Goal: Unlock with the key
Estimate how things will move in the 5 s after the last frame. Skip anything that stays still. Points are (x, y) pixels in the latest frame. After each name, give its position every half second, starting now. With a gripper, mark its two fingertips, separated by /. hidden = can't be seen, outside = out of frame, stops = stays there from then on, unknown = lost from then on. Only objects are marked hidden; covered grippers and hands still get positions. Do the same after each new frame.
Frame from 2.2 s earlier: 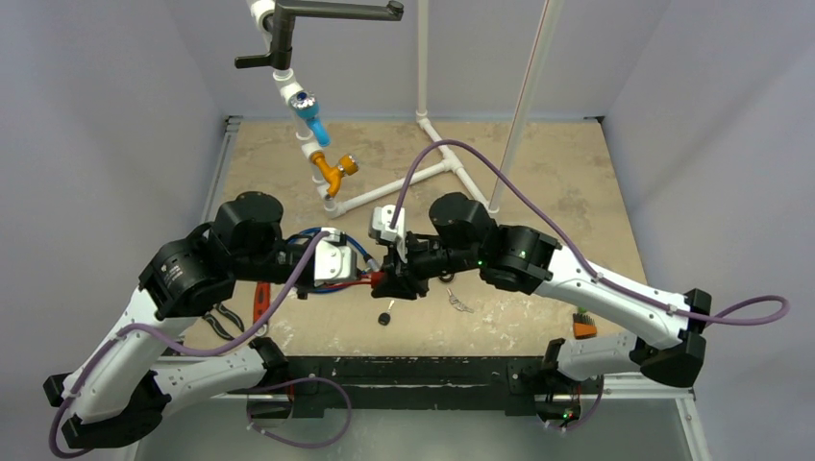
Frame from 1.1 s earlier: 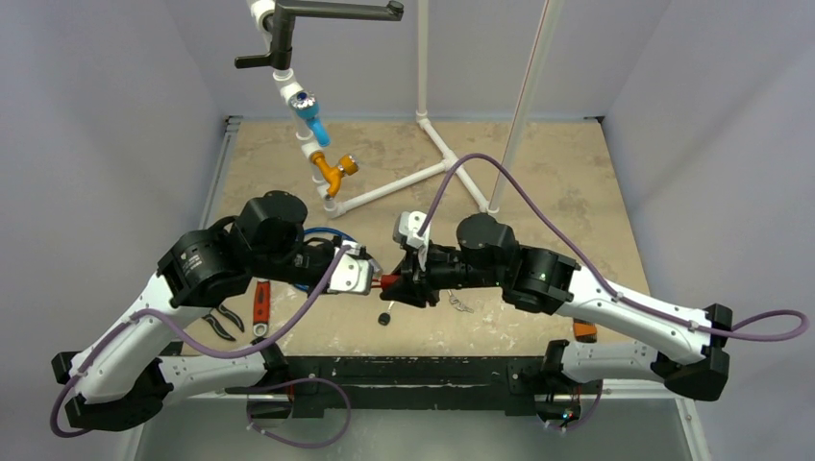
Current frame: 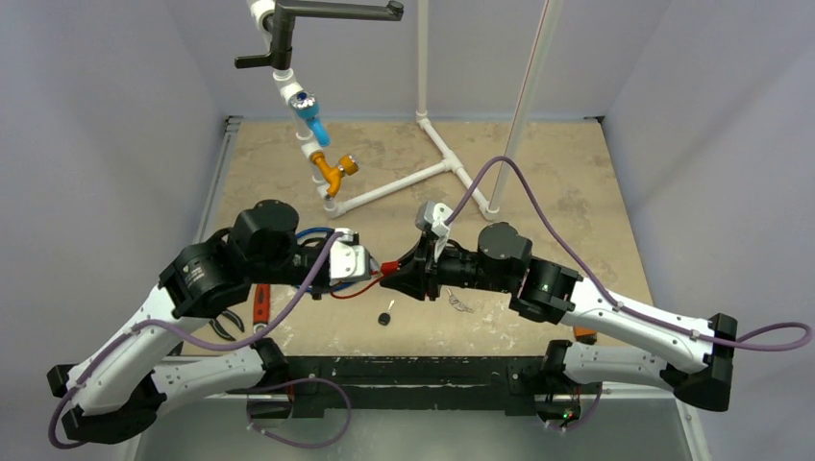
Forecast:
red cable lock: (368, 279) (373, 271) (379, 244) (367, 228) (362, 224) (365, 224) (374, 225) (398, 233) (387, 248) (385, 270) (418, 250)
robot's left gripper: (370, 282)/(370, 282) (374, 275)/(374, 275) (354, 246)/(354, 300) (351, 216)/(360, 267) (366, 199)/(376, 244) (372, 207)/(377, 232) (380, 217)/(381, 220) (366, 208)/(366, 208) (325, 175)/(353, 227) (311, 195)/(328, 258) (325, 253)/(323, 306)
robot's right gripper: (382, 275)/(384, 270) (385, 263)/(386, 258) (396, 242)/(398, 237) (382, 226)/(385, 222) (379, 221)/(381, 217) (378, 223)/(380, 220) (385, 231)/(387, 227) (410, 243)/(411, 239) (399, 249)/(401, 245) (415, 260)/(418, 257) (452, 233)/(456, 232)

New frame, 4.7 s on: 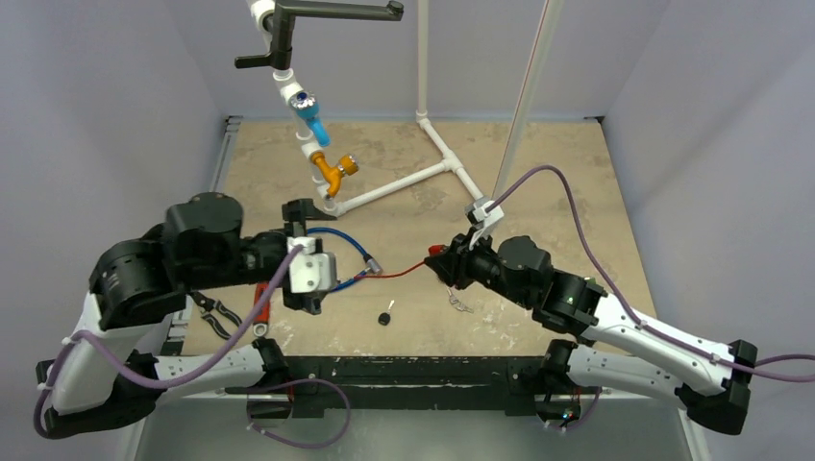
red cable lock: (402, 266) (431, 236) (444, 213) (449, 230) (450, 233) (458, 248) stops
robot's left gripper: (336, 224)/(340, 282) (318, 264)/(318, 314) (316, 261)/(321, 310) (319, 262)/(325, 311) (320, 264)/(326, 313) (321, 264)/(328, 313) (315, 233)/(331, 280) (311, 269)/(324, 308) (321, 276)/(332, 313) stops
robot's right gripper: (428, 256)/(431, 254) (451, 227)/(456, 226) (463, 219)/(467, 218) (453, 248)/(457, 246) (465, 271)/(472, 271) (464, 273)/(489, 277) (449, 245)/(475, 246) (418, 271)/(443, 266) (432, 297)/(456, 293) (436, 287)/(459, 285) (442, 296)/(458, 295)

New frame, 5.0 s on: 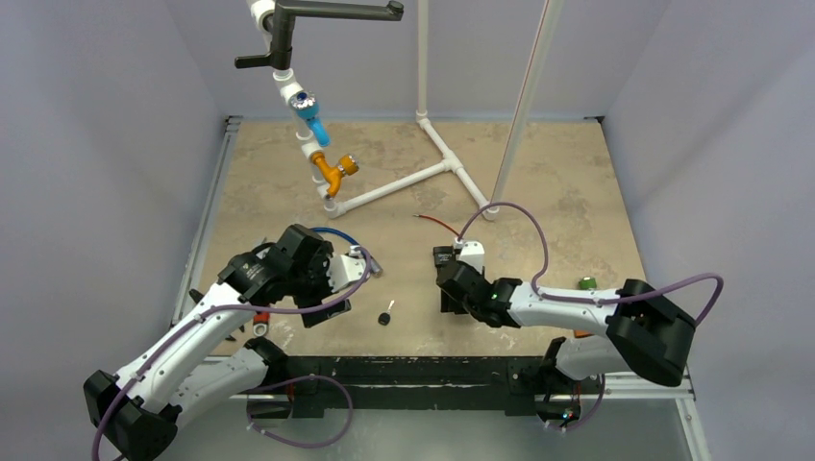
robot's left gripper: (319, 278)/(330, 315) (318, 277)/(329, 314) (303, 263)/(315, 306) (336, 267)/(337, 314) (348, 266)/(347, 312) (348, 267)/(346, 314) (346, 269)/(344, 316) (344, 269)/(343, 316) (344, 269)/(343, 316) (345, 271)/(343, 318) (365, 285)/(354, 328)
robot's right gripper: (443, 298)/(459, 297) (446, 297)/(448, 296) (434, 293)/(434, 293) (402, 287)/(402, 287) (417, 305)/(445, 294) (431, 310)/(463, 306) (433, 311)/(464, 308) (434, 310)/(456, 306) (434, 310)/(435, 310) (435, 306)/(435, 306) (423, 307)/(437, 302)

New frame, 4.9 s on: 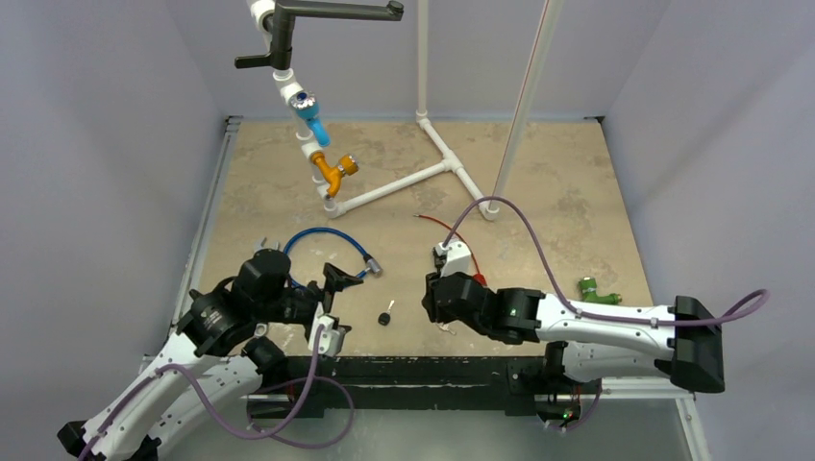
small silver keys on a ring: (443, 323) hidden hidden hidden (411, 308) (396, 303) (385, 303) (383, 307) (382, 307) (371, 310) (365, 305)
robot's left gripper: (363, 285)/(353, 327) (366, 281)/(356, 324) (366, 278)/(357, 321) (366, 278)/(357, 321) (368, 280)/(359, 323) (381, 283)/(374, 325) (379, 285)/(377, 315) (379, 298)/(378, 303) (376, 306)/(376, 306) (366, 304)/(366, 304) (358, 299)/(358, 299)
robot's right gripper: (423, 301)/(431, 298) (432, 326)/(451, 320) (436, 317)/(437, 316) (428, 313)/(428, 313) (423, 310)/(423, 310) (393, 297)/(393, 297) (391, 302)/(391, 302) (383, 307)/(383, 307) (383, 310)/(386, 305) (384, 313)/(400, 277) (362, 329)/(369, 286)

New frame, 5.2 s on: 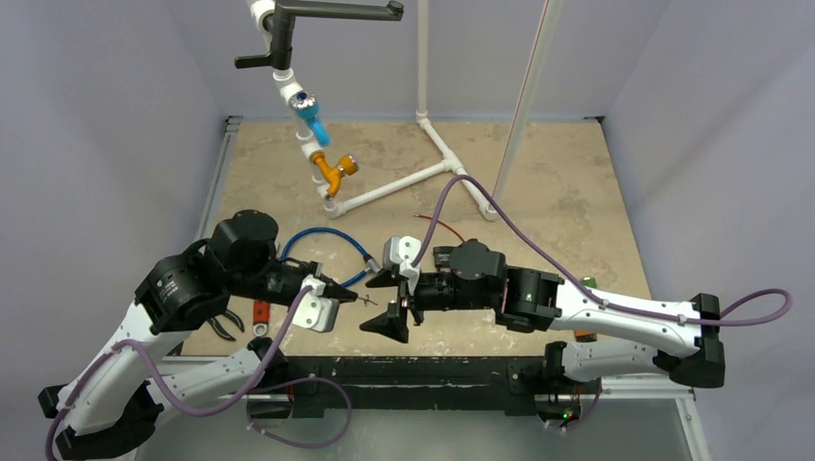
blue cable lock: (330, 261) (330, 261) (330, 261) (330, 261) (330, 261) (330, 261) (330, 261) (330, 261) (330, 261) (331, 261) (346, 285)
small silver keys on a ring: (365, 301) (366, 299) (365, 295) (365, 290) (365, 295) (363, 294) (374, 295) (405, 300) (429, 299) stops
robot's left gripper: (358, 299)/(358, 299) (358, 298)/(358, 298) (358, 296)/(358, 296) (360, 290)/(360, 290) (359, 290)/(359, 290) (359, 287)/(359, 287) (360, 260)/(357, 305) (355, 261)/(353, 300) (356, 262)/(353, 284) (353, 260)/(351, 277) (361, 283)/(360, 306)
robot's right gripper: (361, 324)/(365, 288) (366, 308)/(368, 285) (357, 299)/(358, 293) (364, 290)/(368, 274) (367, 291)/(374, 265) (362, 284)/(362, 284) (367, 288)/(367, 288) (412, 302)/(412, 302) (430, 296)/(430, 296) stops

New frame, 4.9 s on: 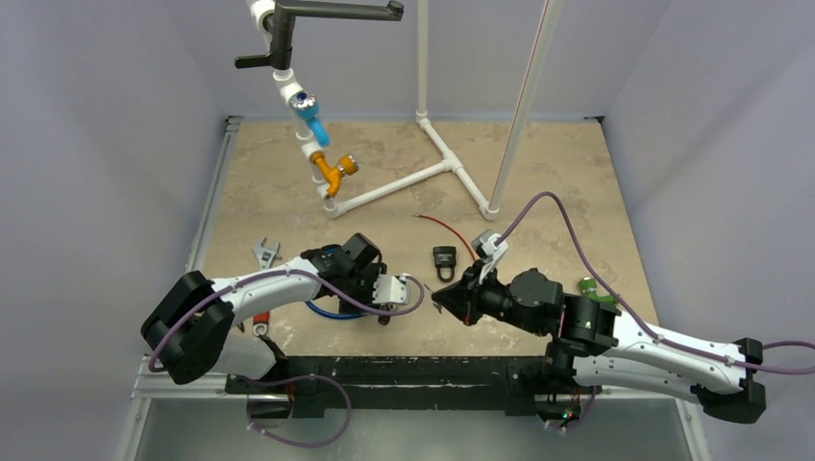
blue cable lock: (346, 285) (346, 285) (346, 285) (346, 285) (344, 285) (330, 293) (315, 296) (292, 278) stops
small silver keys on a ring: (433, 299) (438, 295) (453, 293) (453, 294) (457, 294) (433, 291) (408, 290) (381, 296) (368, 301) (362, 294) (359, 289)
robot's left gripper: (364, 286)/(362, 308) (376, 262)/(370, 289) (385, 276)/(370, 299) (387, 281)/(372, 292) (380, 289)/(380, 289) (371, 275)/(370, 275) (329, 282)/(328, 283) (287, 255)/(287, 256) (301, 247)/(301, 247) (304, 250)/(304, 251) (303, 253)/(303, 254)
robot's right gripper: (433, 294)/(433, 294) (437, 291)/(437, 291) (451, 288)/(451, 288) (451, 288)/(451, 288) (454, 287)/(454, 287) (448, 284)/(448, 284) (400, 286)/(400, 286) (365, 286)/(365, 286) (365, 296)/(365, 296) (354, 289)/(354, 289) (353, 282)/(353, 282)

